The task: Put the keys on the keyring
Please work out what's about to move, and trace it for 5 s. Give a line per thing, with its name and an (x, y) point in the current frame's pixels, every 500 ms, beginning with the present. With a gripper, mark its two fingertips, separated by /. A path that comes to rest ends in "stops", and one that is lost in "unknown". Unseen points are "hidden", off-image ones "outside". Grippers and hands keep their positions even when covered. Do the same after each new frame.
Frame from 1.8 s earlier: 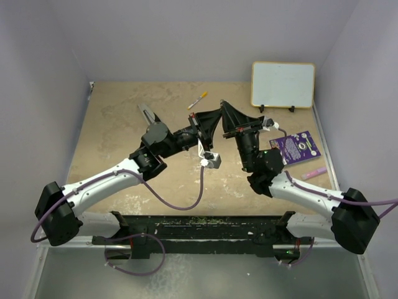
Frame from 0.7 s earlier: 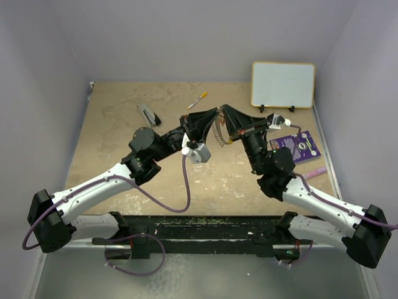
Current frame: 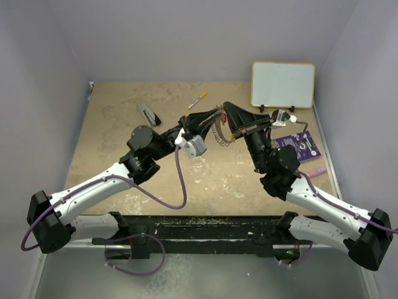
robot's left gripper: (219, 110)/(220, 113) (220, 107)/(223, 112) (222, 107)/(225, 111) (222, 103)/(224, 107) (223, 105)/(223, 105) (224, 108)/(224, 108) (224, 113)/(224, 113) (223, 115)/(223, 115) (222, 118)/(222, 118) (226, 115)/(226, 116) (228, 112)/(228, 113)
robot's right gripper: (226, 102)/(226, 102) (223, 101)/(223, 101) (221, 102)/(221, 102) (222, 101)/(222, 101) (222, 102)/(222, 102) (226, 105)/(224, 107) (223, 107)/(222, 109) (220, 106)/(220, 107) (220, 109)/(220, 109) (225, 108)/(225, 108) (228, 107)/(228, 107)

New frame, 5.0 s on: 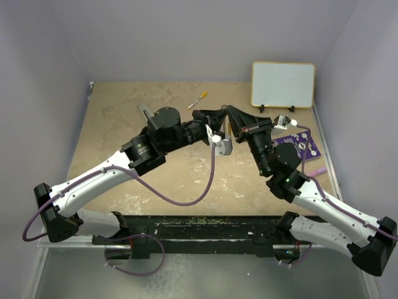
large metal keyring with yellow grip: (226, 123) (230, 120) (237, 121) (238, 118) (237, 117) (235, 118) (236, 117) (235, 117) (234, 117) stops
key with red tag: hidden hidden (232, 108) (234, 109) (233, 111) (232, 111) (226, 103) (224, 100) (228, 106) (229, 106) (228, 110)
robot's left gripper: (228, 112)/(228, 114) (228, 108)/(229, 110) (227, 111)/(227, 112) (224, 105)/(226, 107) (229, 100)/(232, 104) (229, 101)/(231, 105) (229, 106)/(232, 110) (231, 102)/(234, 106) (224, 109)/(226, 113) (233, 105)/(235, 110) (226, 107)/(229, 112)
robot's right gripper: (228, 107)/(228, 107) (234, 104)/(234, 104) (241, 98)/(241, 98) (242, 97)/(242, 97) (236, 98)/(236, 98) (236, 98)/(236, 98) stops

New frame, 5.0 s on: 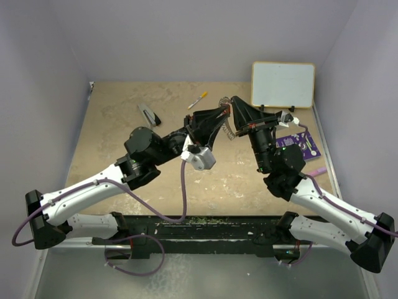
large metal keyring with yellow grip: (232, 118) (231, 118) (231, 117) (231, 117) (230, 117) (231, 117) (233, 119) (231, 121) (227, 122) (223, 123) (222, 124)
key with red tag: (228, 110) (228, 106) (228, 103) (228, 103) (228, 102) (226, 100) (227, 101) (226, 104) (222, 105) (219, 106) (218, 106)
robot's left gripper: (227, 107)/(229, 112) (230, 104)/(233, 108) (227, 100)/(229, 104) (230, 101)/(232, 105) (230, 100)/(230, 101) (230, 100)/(230, 100) (233, 102)/(233, 102) (231, 107)/(231, 107) (227, 108)/(227, 108) stops
robot's right gripper: (233, 97)/(233, 97) (230, 97)/(230, 97) (233, 97)/(233, 97) (232, 97)/(232, 97) (232, 97)/(232, 97) (232, 97)/(232, 97) (235, 98)/(235, 98) (234, 99)/(232, 101) (232, 104)/(231, 105) (227, 103)/(226, 104) (224, 104)/(224, 105)

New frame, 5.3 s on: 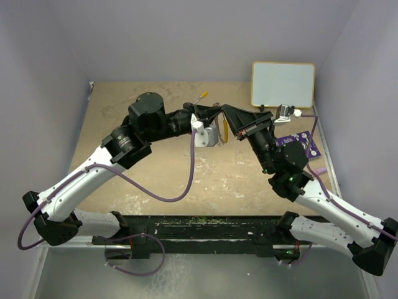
large metal keyring with yellow grip: (221, 125) (218, 123) (218, 123) (223, 127) (227, 128) (231, 127) (234, 127) (235, 127) (236, 126) stops
key with red tag: (218, 107) (215, 105) (211, 103) (216, 106) (223, 110) (232, 114) (234, 117) (232, 118) (233, 117) (233, 118) (228, 110)
robot's left gripper: (223, 110)/(223, 110) (222, 111)/(222, 111) (222, 112)/(222, 112) (224, 114)/(224, 115) (225, 113)/(225, 114) (222, 110)/(222, 111) (223, 103)/(224, 107) (229, 107)/(231, 114) (231, 106)/(234, 113) (234, 103)/(237, 111) (236, 105)/(237, 108)
robot's right gripper: (223, 105)/(223, 106) (221, 105)/(221, 106) (221, 105)/(221, 105) (225, 108)/(225, 108) (229, 109)/(229, 109) (239, 104)/(239, 104) stops

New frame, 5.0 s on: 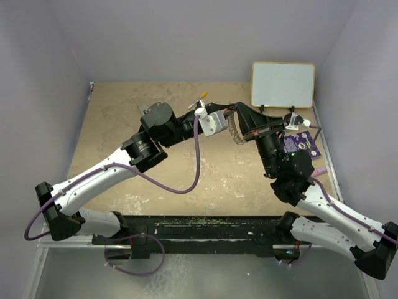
key with red tag: (228, 110) hidden hidden hidden hidden hidden (228, 102) (231, 101) (232, 105) (230, 106) (227, 106)
robot's left gripper: (236, 105)/(237, 108) (236, 107)/(236, 107) (234, 112)/(234, 112) (232, 114)/(232, 114) (233, 116)/(233, 116) (234, 115)/(234, 115) (235, 103)/(235, 104) (238, 101)/(238, 101) (240, 107)/(240, 107) (237, 109)/(237, 109) (235, 109)/(235, 109)
robot's right gripper: (237, 103)/(237, 103) (237, 103)/(237, 103) (237, 103)/(235, 104) (232, 105)/(231, 105) (234, 109)/(234, 109) (238, 113)/(238, 113) (240, 106)/(240, 106) (244, 103)/(244, 103) (250, 102)/(248, 103) (246, 98)/(241, 101) (252, 101)/(249, 104)

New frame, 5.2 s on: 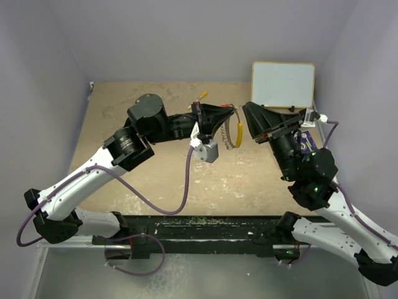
large metal keyring with yellow grip: (232, 127) (233, 128) (234, 130) (233, 130) (232, 127) (233, 128) (232, 129) (233, 130) (233, 130) (233, 123) (234, 116)
key with red tag: (226, 106) (225, 108) (227, 110) (225, 109) (224, 109) (224, 109) (222, 108) (220, 110) (223, 111) (223, 105) (221, 97)
robot's left gripper: (234, 110)/(234, 110) (234, 113)/(234, 113) (234, 114)/(234, 114) (233, 114)/(233, 114) (233, 114)/(233, 114) (233, 115)/(233, 115) (231, 116)/(231, 116) (230, 117)/(230, 117) (231, 117)/(231, 117) (233, 107)/(233, 107) (233, 96)/(233, 96)
robot's right gripper: (248, 101)/(244, 104) (241, 104)/(239, 107) (245, 104)/(243, 107) (240, 107)/(238, 110) (235, 107)/(233, 111) (234, 107)/(233, 110) (232, 107)/(231, 109) (231, 107)/(231, 107) (234, 109)/(234, 109) (239, 103)/(239, 103) (240, 95)/(240, 95)

